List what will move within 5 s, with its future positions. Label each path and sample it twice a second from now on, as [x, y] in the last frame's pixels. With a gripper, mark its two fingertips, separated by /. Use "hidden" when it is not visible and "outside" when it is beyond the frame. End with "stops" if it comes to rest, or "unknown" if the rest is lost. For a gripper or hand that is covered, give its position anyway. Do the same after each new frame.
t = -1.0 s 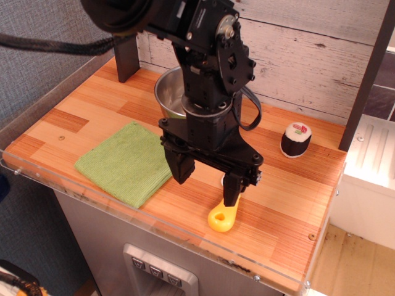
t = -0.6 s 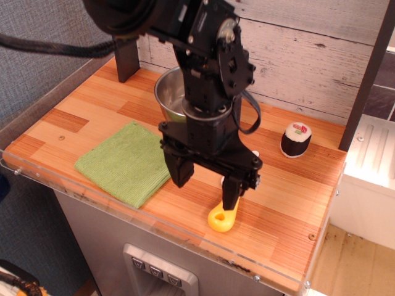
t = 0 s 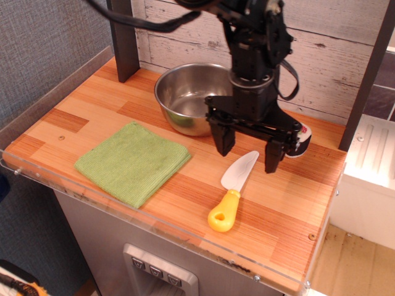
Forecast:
toy sushi roll: [296, 140] [296, 140] [296, 140] [288, 135] [271, 126] [187, 133] [143, 145] [133, 147] [133, 155] stops
black robot gripper: [223, 155]/[270, 172] [250, 149]/[295, 164] [271, 145]/[315, 159] [272, 141]/[309, 153] [260, 132]/[286, 140] [178, 140]/[204, 148] [132, 151]/[159, 160] [119, 148]/[151, 159] [111, 149]/[152, 161] [110, 141]/[153, 153] [118, 116]/[164, 124]

